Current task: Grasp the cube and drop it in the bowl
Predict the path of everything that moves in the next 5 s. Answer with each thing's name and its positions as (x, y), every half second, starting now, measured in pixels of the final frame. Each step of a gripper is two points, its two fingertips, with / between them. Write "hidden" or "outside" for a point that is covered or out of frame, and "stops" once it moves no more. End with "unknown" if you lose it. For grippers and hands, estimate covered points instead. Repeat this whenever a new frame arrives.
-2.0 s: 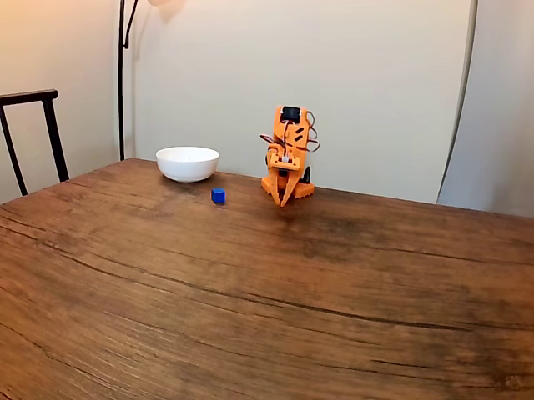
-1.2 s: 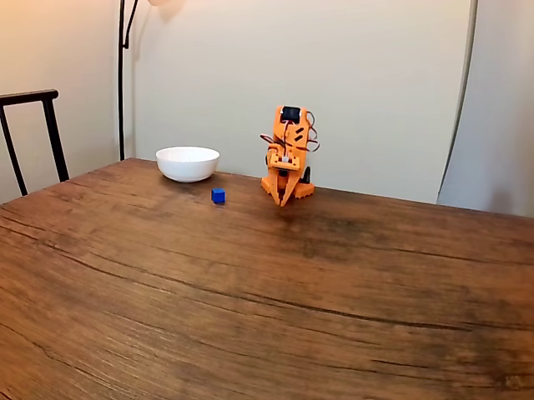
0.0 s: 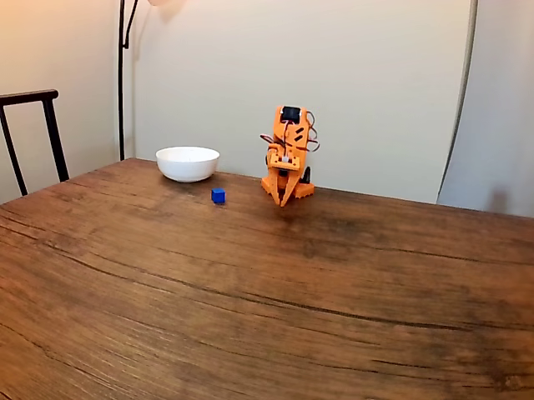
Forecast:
gripper: (282, 201)/(281, 201) (282, 201)/(281, 201) (282, 201)/(281, 201) (278, 201)/(278, 201) (248, 182)/(248, 182) (230, 168)/(230, 168) (222, 161)/(215, 157) (226, 150)/(219, 147) (208, 175)/(202, 170) (207, 189)/(198, 181) (211, 197)/(202, 188)

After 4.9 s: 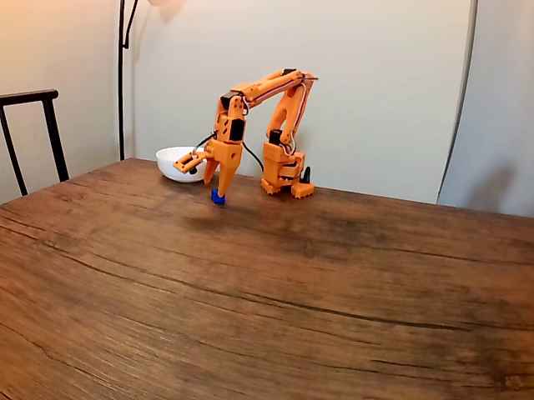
blue cube: (218, 196) (218, 196) (219, 196) (220, 197) (214, 190) (204, 158) (204, 115) (200, 111) (197, 132) (194, 160) hidden
gripper: (211, 196)/(201, 187) (211, 205)/(201, 195) (212, 206)/(204, 199) (211, 206)/(208, 202) (209, 205)/(205, 201) (192, 160)/(189, 158) (192, 112)/(194, 113) (189, 101)/(193, 104) (177, 124)/(182, 127) (180, 138)/(193, 144) (178, 129)/(190, 134)

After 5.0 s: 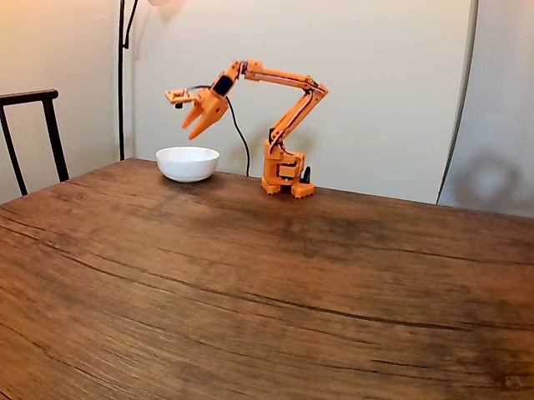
gripper: (178, 129)/(190, 134) (198, 115)/(202, 120) (240, 129)/(229, 132) (264, 141)/(247, 145) (271, 160)/(257, 162) (273, 178)/(273, 178) (278, 188)/(277, 188) (278, 192)/(278, 192) (271, 199)/(270, 199) (264, 198)/(264, 198) (264, 198)/(264, 198)

